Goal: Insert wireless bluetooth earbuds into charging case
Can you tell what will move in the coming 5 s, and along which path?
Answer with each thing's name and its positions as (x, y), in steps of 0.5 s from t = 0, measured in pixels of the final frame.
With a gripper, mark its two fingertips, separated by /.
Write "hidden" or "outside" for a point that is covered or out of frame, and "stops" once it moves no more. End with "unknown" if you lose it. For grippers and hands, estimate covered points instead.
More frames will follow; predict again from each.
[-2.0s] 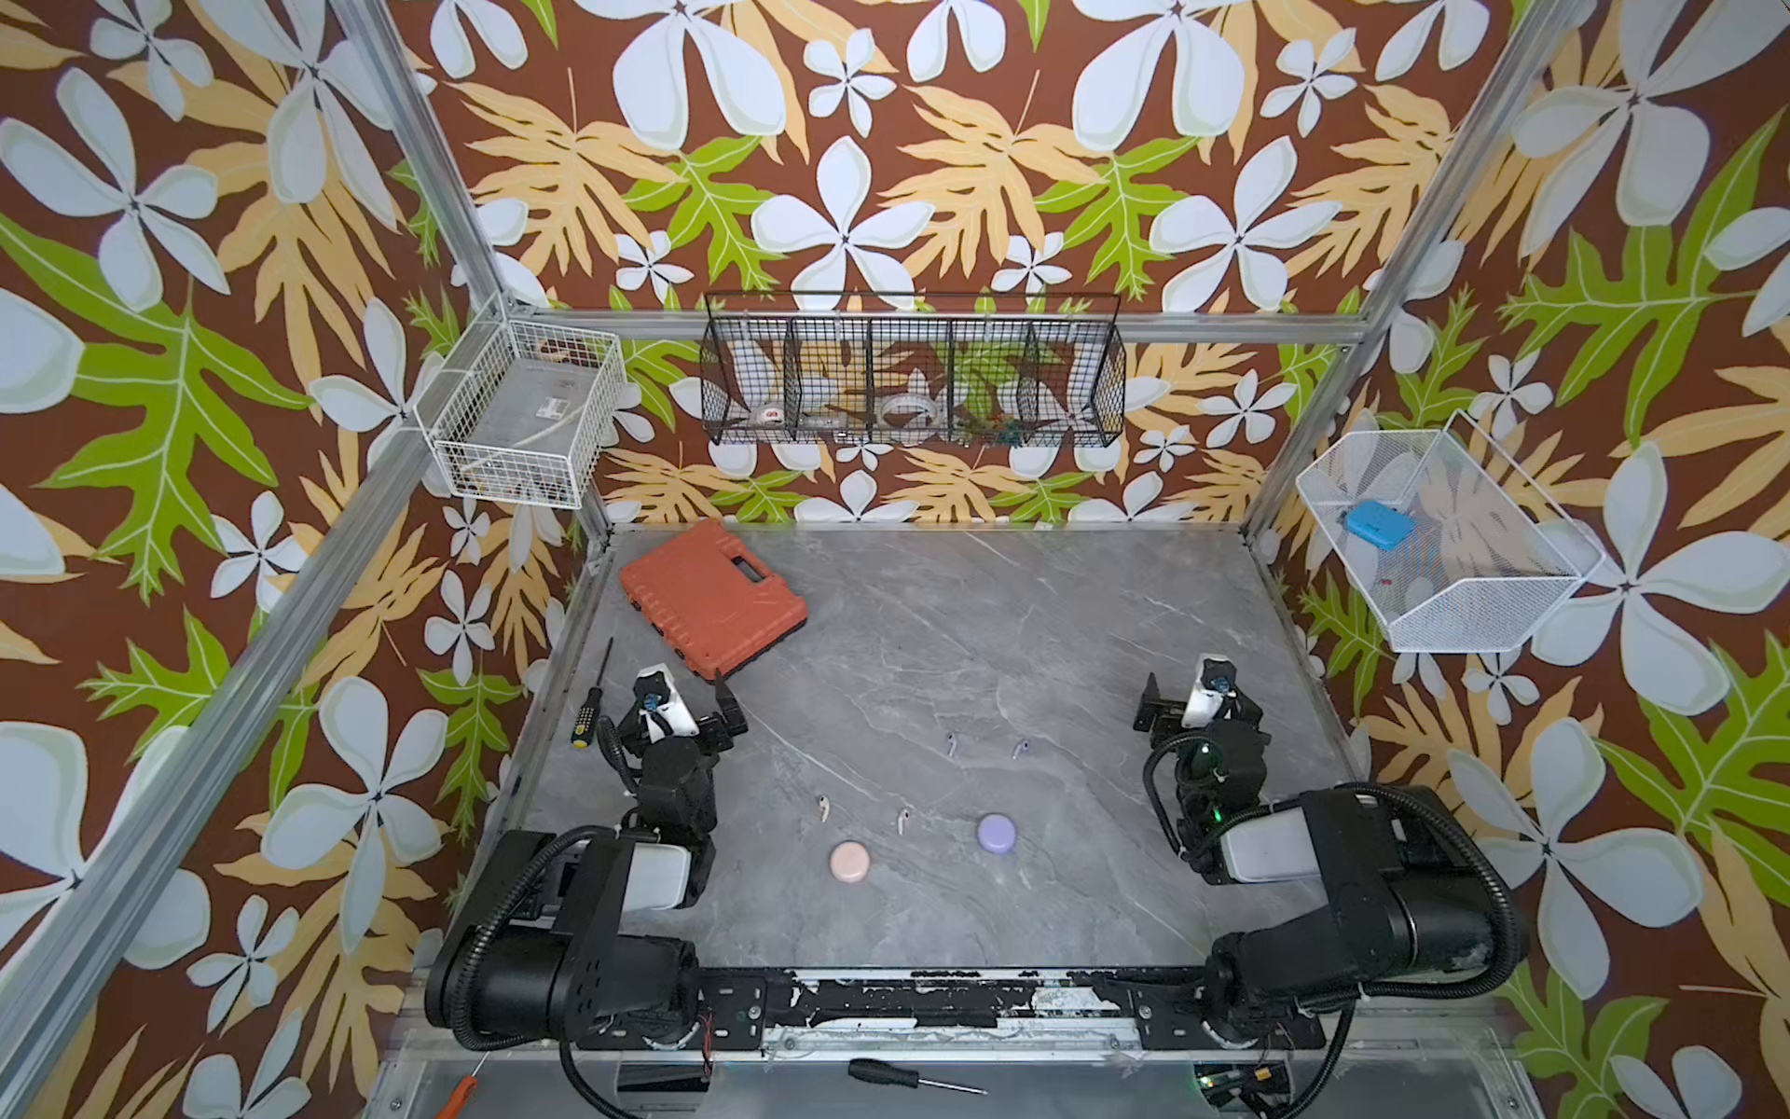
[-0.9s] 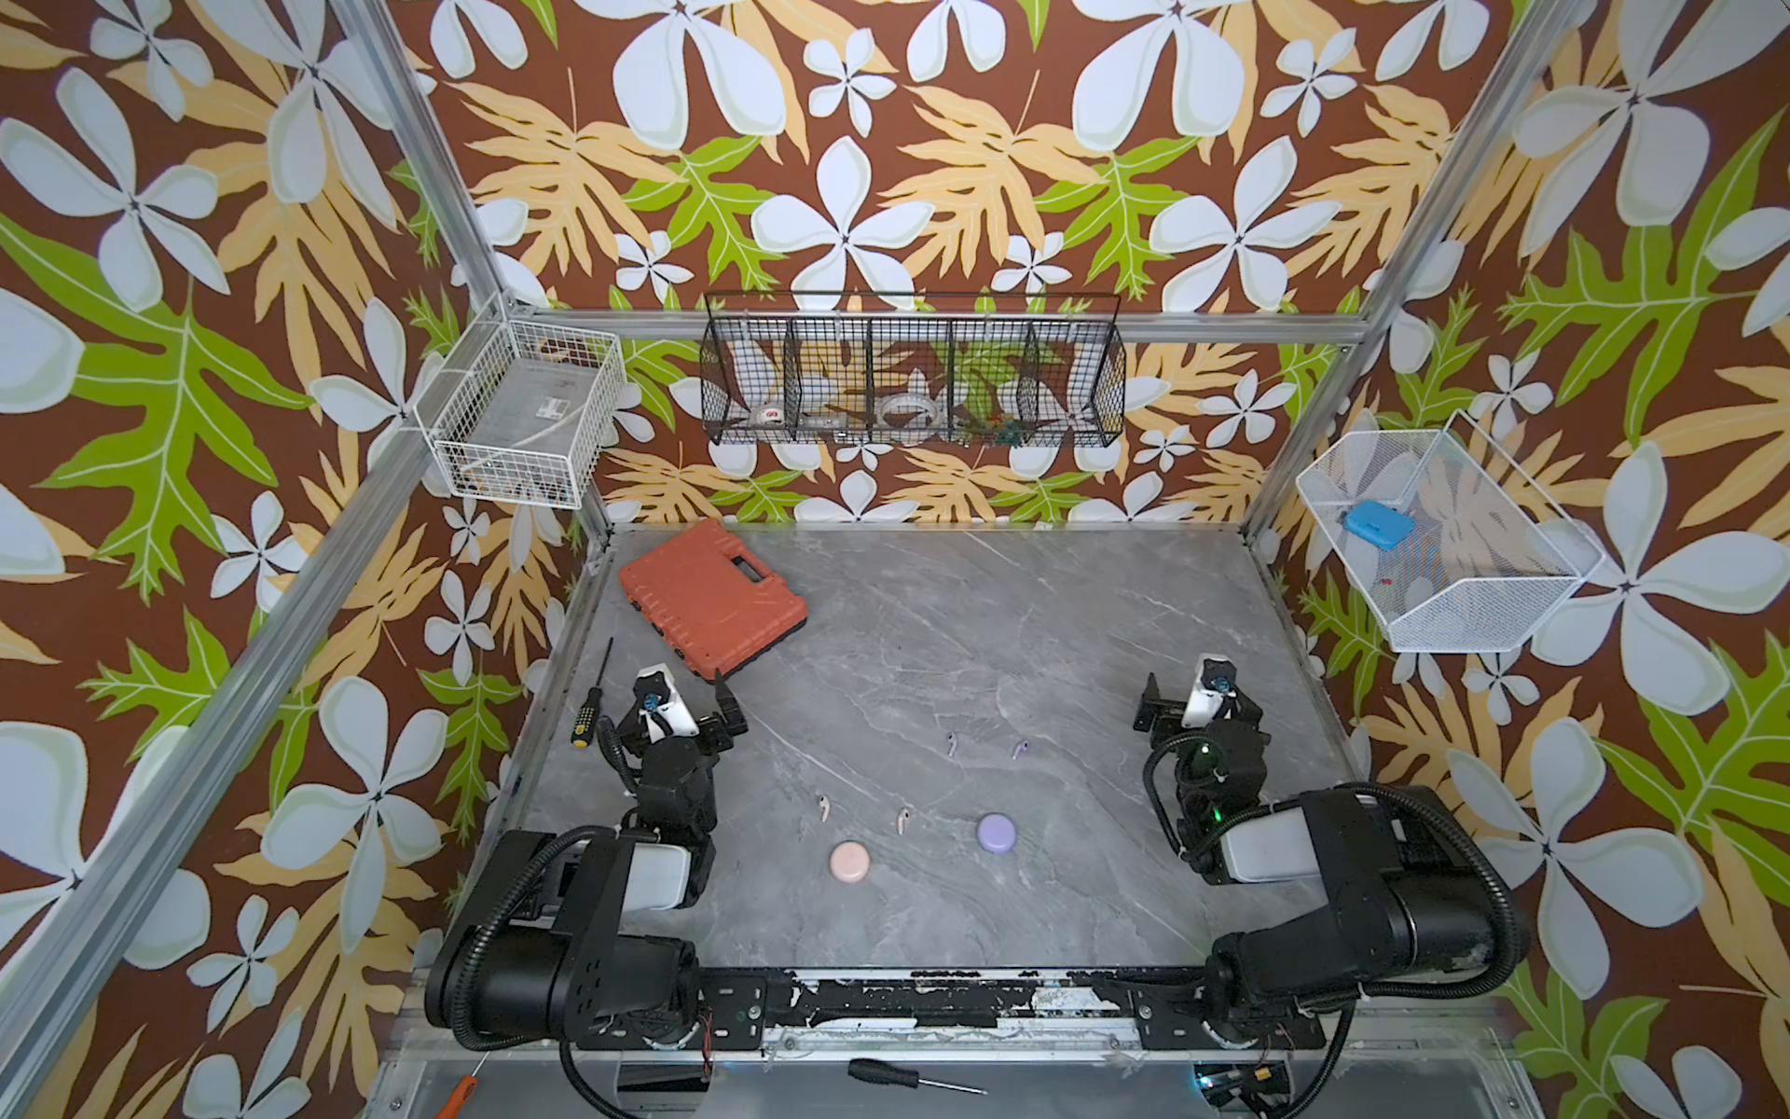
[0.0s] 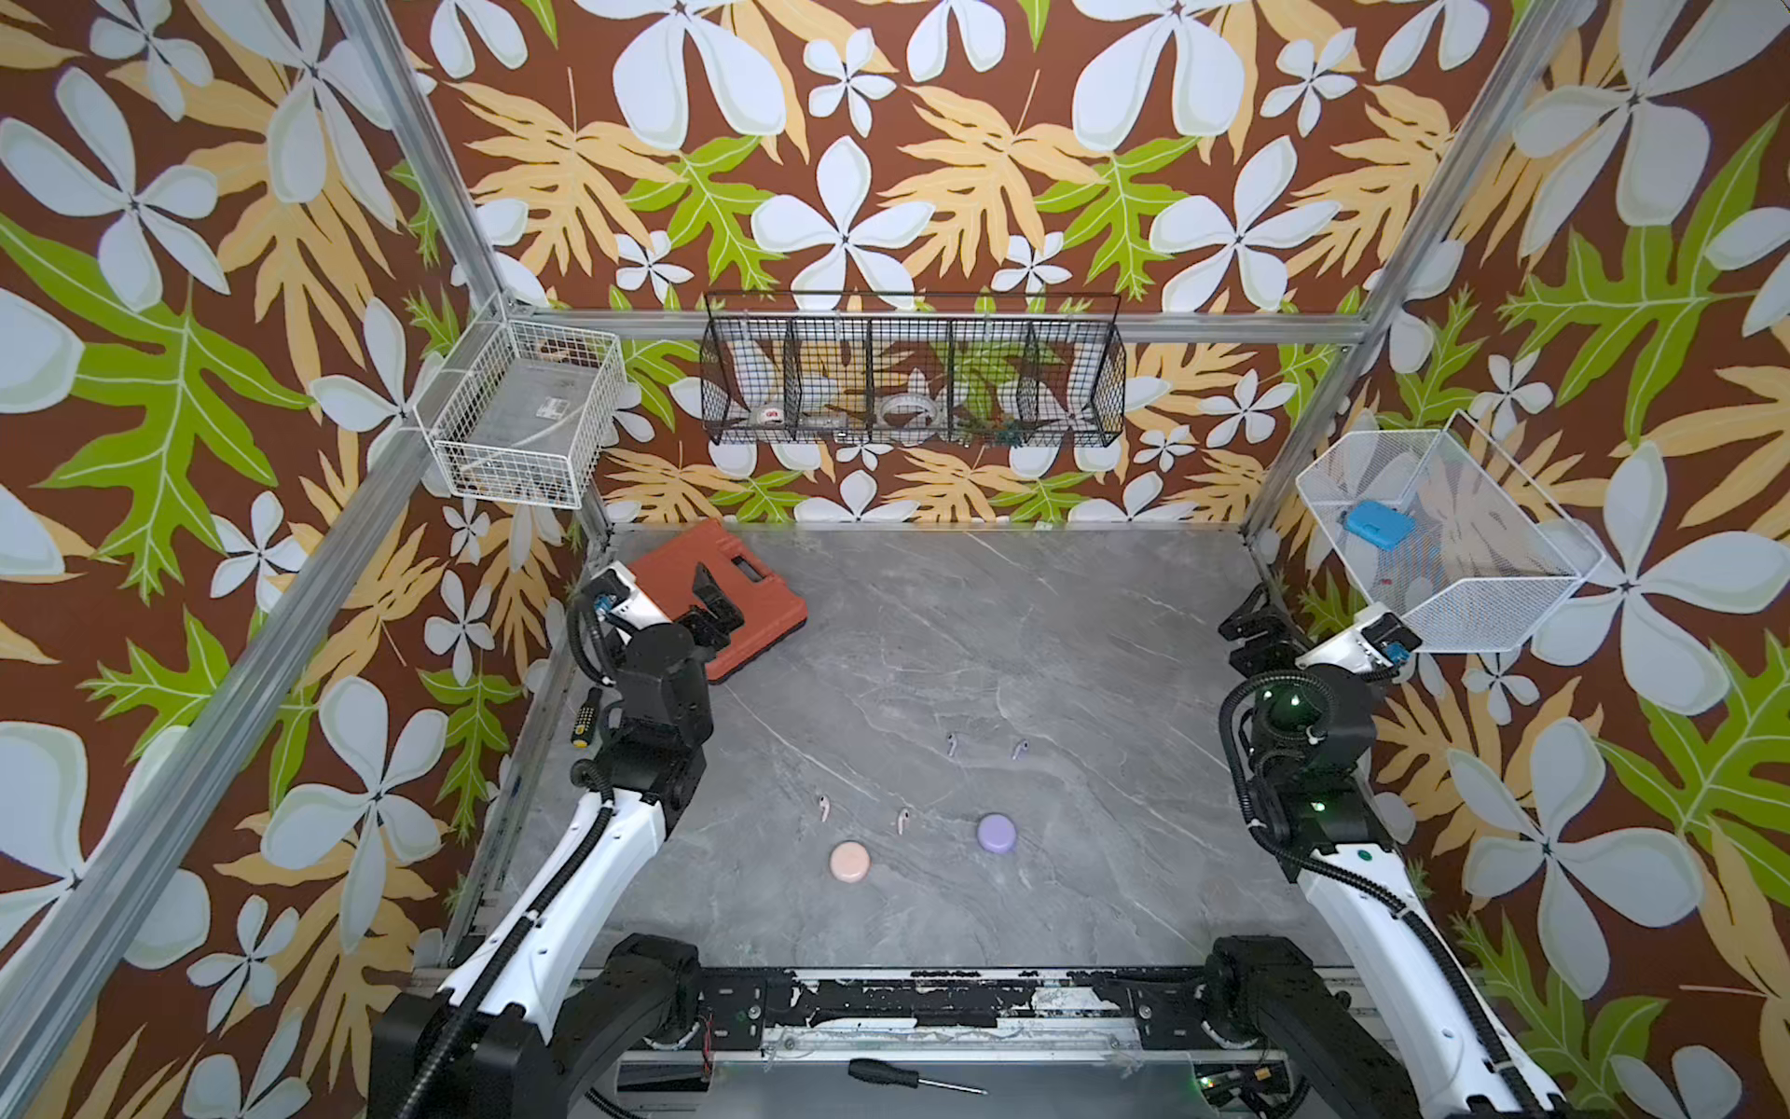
robot's left gripper: (635, 610)/(702, 569) (724, 727)/(783, 699) (784, 844)/(852, 822) (800, 863)/(874, 848) (817, 865)/(881, 858) (823, 866)/(875, 862) (828, 864)/(873, 861) stops
robot's right gripper: (1264, 584)/(1322, 635) (1150, 628)/(1207, 668) (1090, 705)/(1161, 725) (1082, 730)/(1155, 745) (1083, 733)/(1153, 747) (1084, 733)/(1153, 748) (1082, 735)/(1150, 749) (1077, 740)/(1145, 755) (1062, 751)/(1127, 764) (1035, 760)/(1095, 771) (1016, 770)/(1071, 779)

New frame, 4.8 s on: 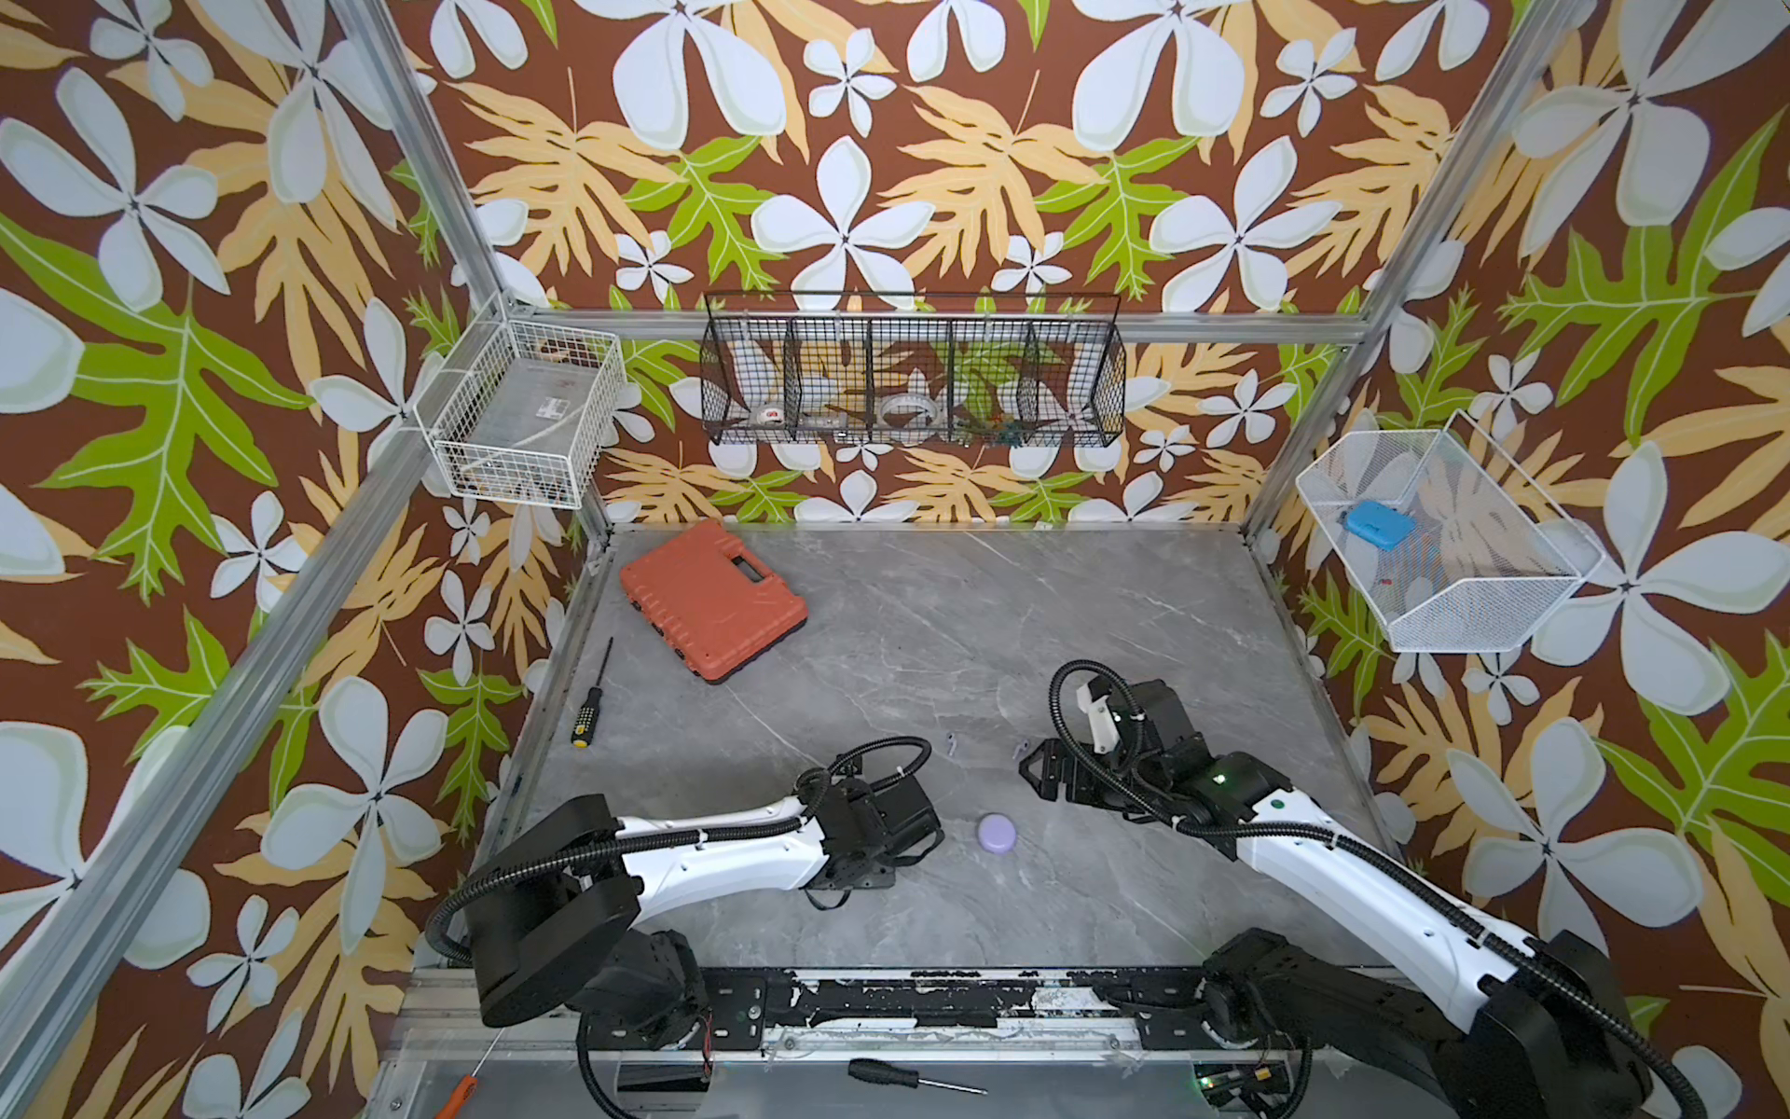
robot's left gripper: (835, 863)/(874, 862) (842, 860)/(881, 860) (848, 855)/(887, 857) (864, 848)/(903, 854) (879, 843)/(918, 855) (894, 844)/(930, 864) (901, 852)/(934, 878) (904, 857)/(937, 885) stops
robot's right gripper: (1021, 768)/(1078, 778) (1012, 774)/(1066, 783) (1004, 778)/(1056, 786) (984, 781)/(1031, 786) (958, 794)/(991, 798) (939, 829)/(963, 828) (922, 851)/(939, 846) (914, 866)/(926, 862) stops

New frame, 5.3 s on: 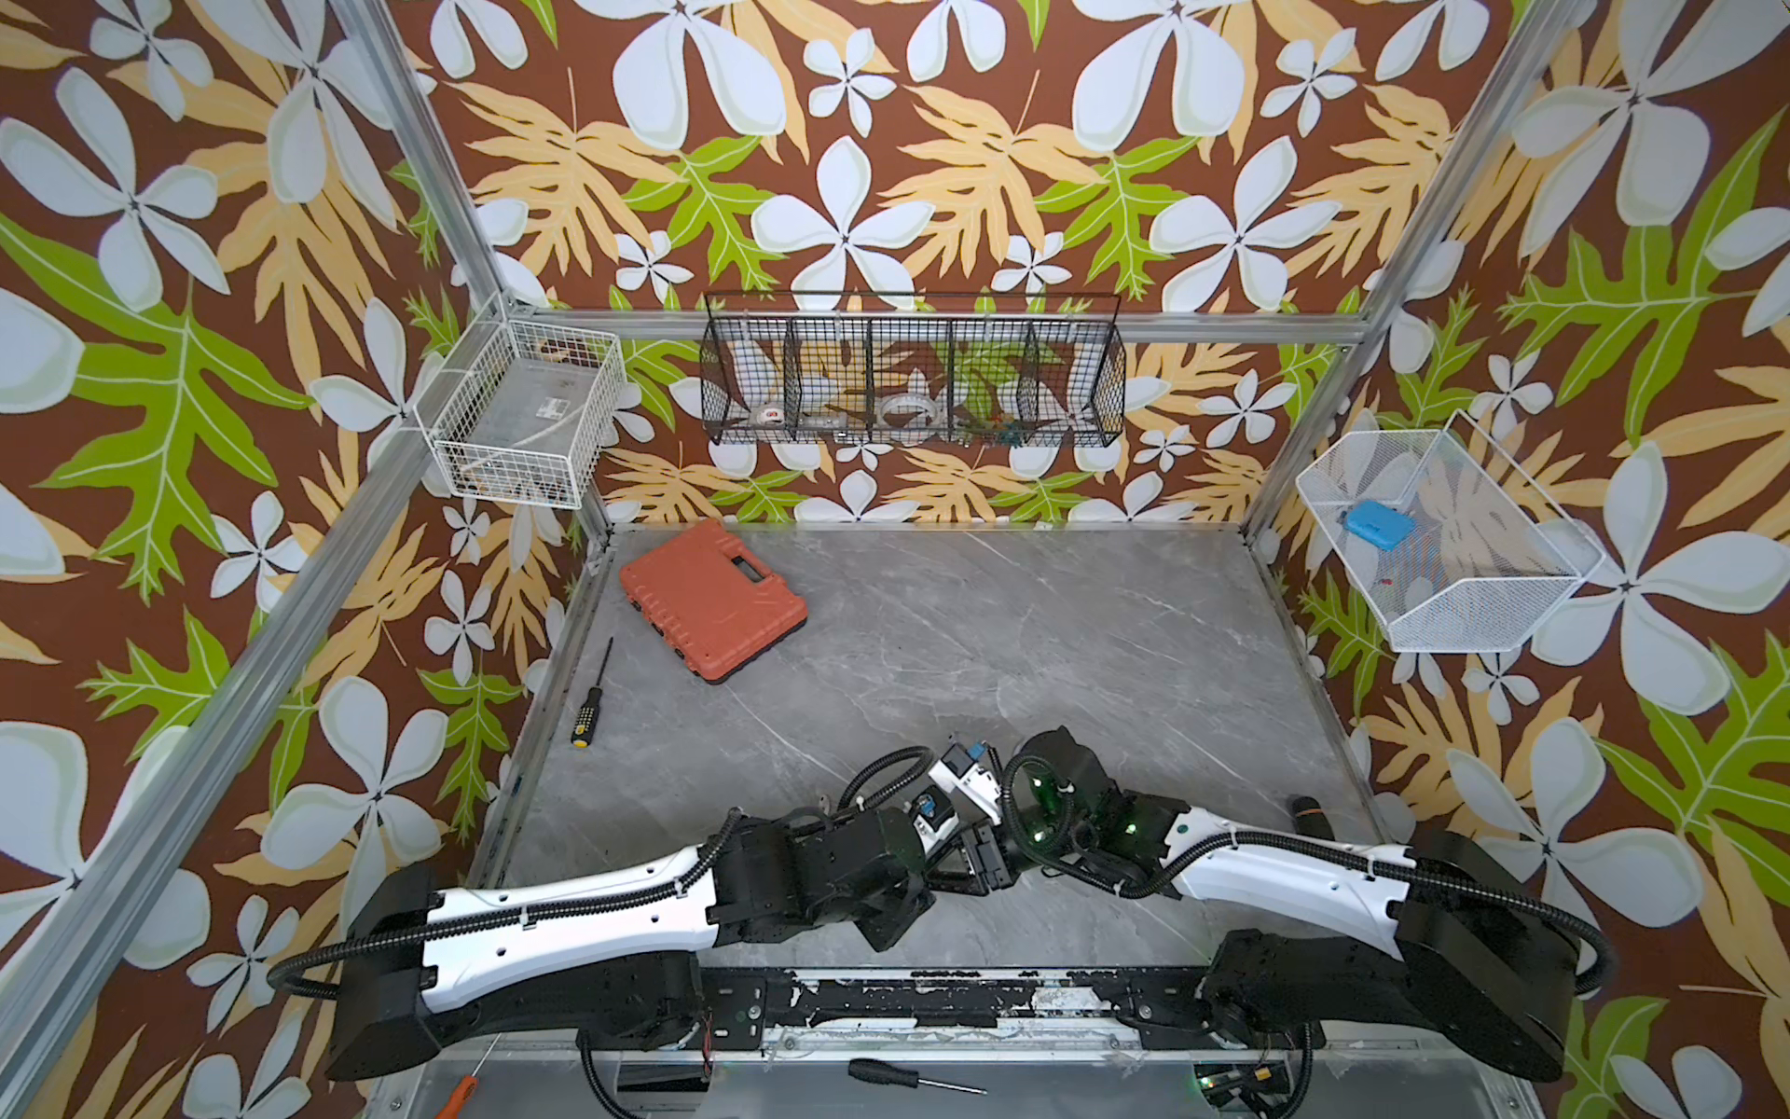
robot's left gripper: (902, 866)/(930, 900) (911, 875)/(937, 912) (905, 875)/(931, 913) (903, 869)/(929, 907) (897, 868)/(923, 905) (896, 865)/(922, 902) (896, 866)/(922, 902) (890, 847)/(936, 910) (889, 819)/(941, 892) (879, 848)/(925, 908) (920, 871)/(946, 910)
robot's right gripper: (915, 885)/(926, 877) (922, 900)/(930, 893) (913, 902)/(921, 896) (912, 897)/(918, 893) (908, 895)/(912, 893) (908, 893)/(911, 892) (908, 893)/(911, 891) (911, 899)/(914, 897) (927, 890)/(929, 886) (946, 867)/(948, 861) (955, 872)/(957, 865)

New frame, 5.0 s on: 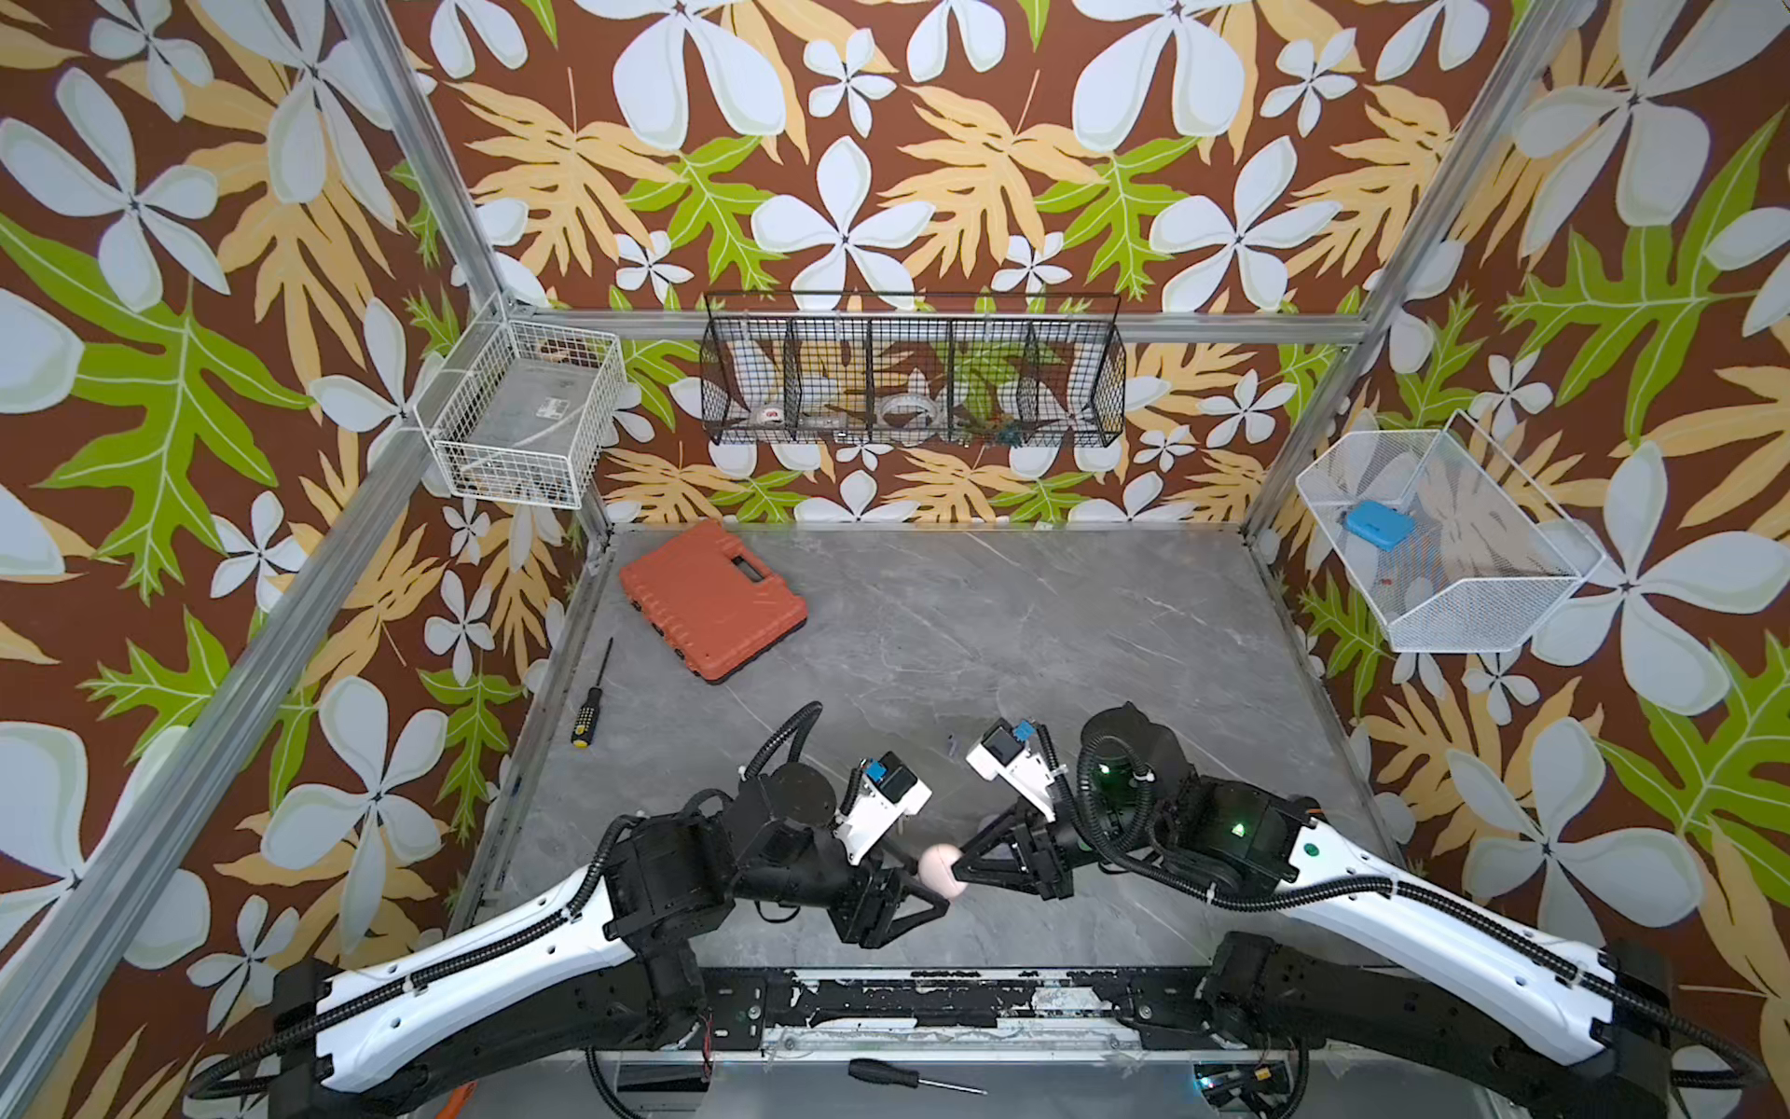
robot's left gripper: (920, 871)/(946, 910) (933, 884)/(952, 917) (937, 891)/(951, 919) (938, 895)/(949, 916) (949, 900)/(952, 908) stops

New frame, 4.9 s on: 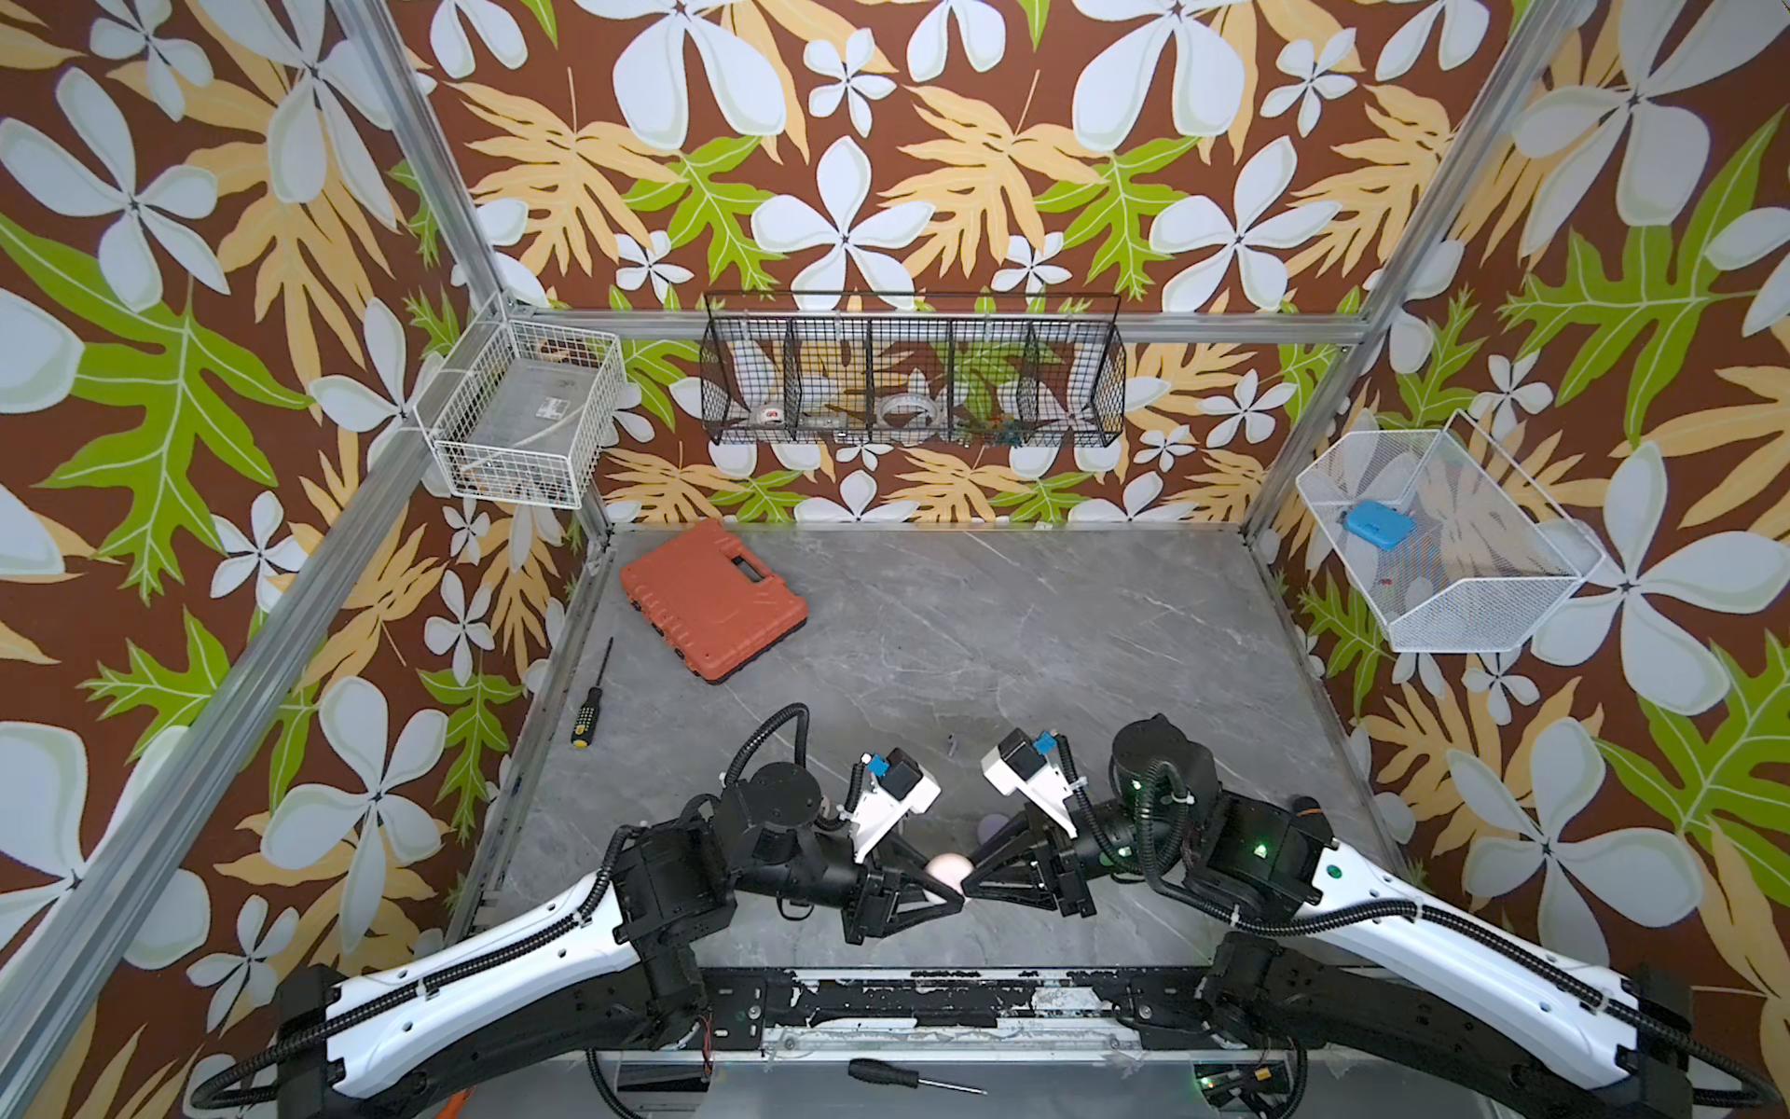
round pink earbud charging case: (951, 878) (942, 862) (917, 839) (901, 834) (905, 841) (909, 845) (901, 836) (870, 816) (861, 811) stops
robot's left gripper: (955, 891)/(961, 906) (950, 878)/(955, 891) (920, 823)/(928, 841) (908, 825)/(915, 844) (918, 842)/(924, 860) (918, 842)/(923, 861) (908, 837)/(915, 857) (866, 802)/(877, 819) stops
robot's right gripper: (963, 886)/(962, 875) (979, 890)/(977, 834) (957, 861)/(973, 790) (925, 861)/(953, 785) (914, 853)/(948, 779) (915, 841)/(951, 769) (928, 813)/(971, 743) (939, 807)/(975, 774) (904, 810)/(937, 791) (903, 811)/(927, 800) (905, 815)/(922, 808)

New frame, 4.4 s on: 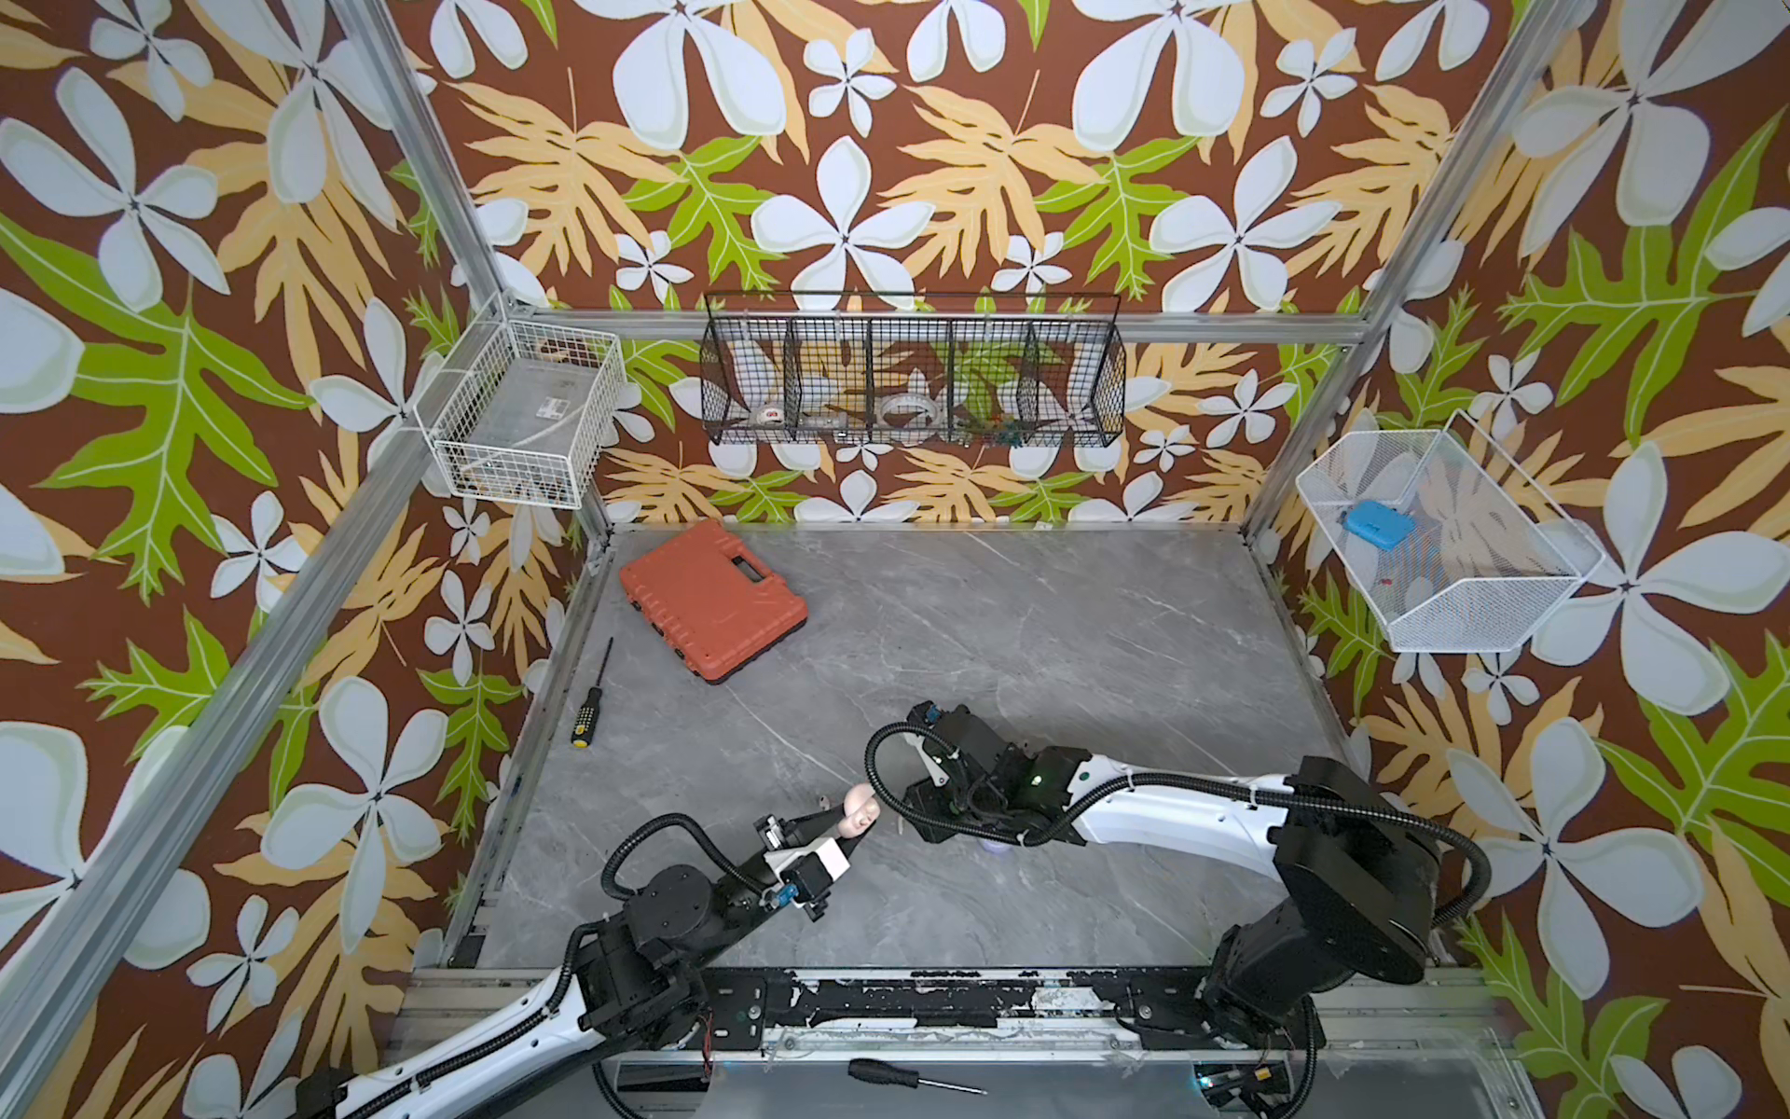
round pink earbud charging case: (859, 811) (857, 809) (854, 807) (853, 806) (853, 806) (853, 806) (853, 806) (850, 801) (842, 795) (830, 785) (828, 786)
robot's left gripper: (862, 802)/(872, 818) (855, 795)/(866, 811) (857, 796)/(867, 812) (857, 796)/(868, 812) (858, 796)/(869, 813) (858, 796)/(869, 813) (858, 797)/(869, 813) (858, 796)/(869, 813) (845, 785)/(857, 800) (833, 775)/(846, 789) (833, 776)/(847, 791)

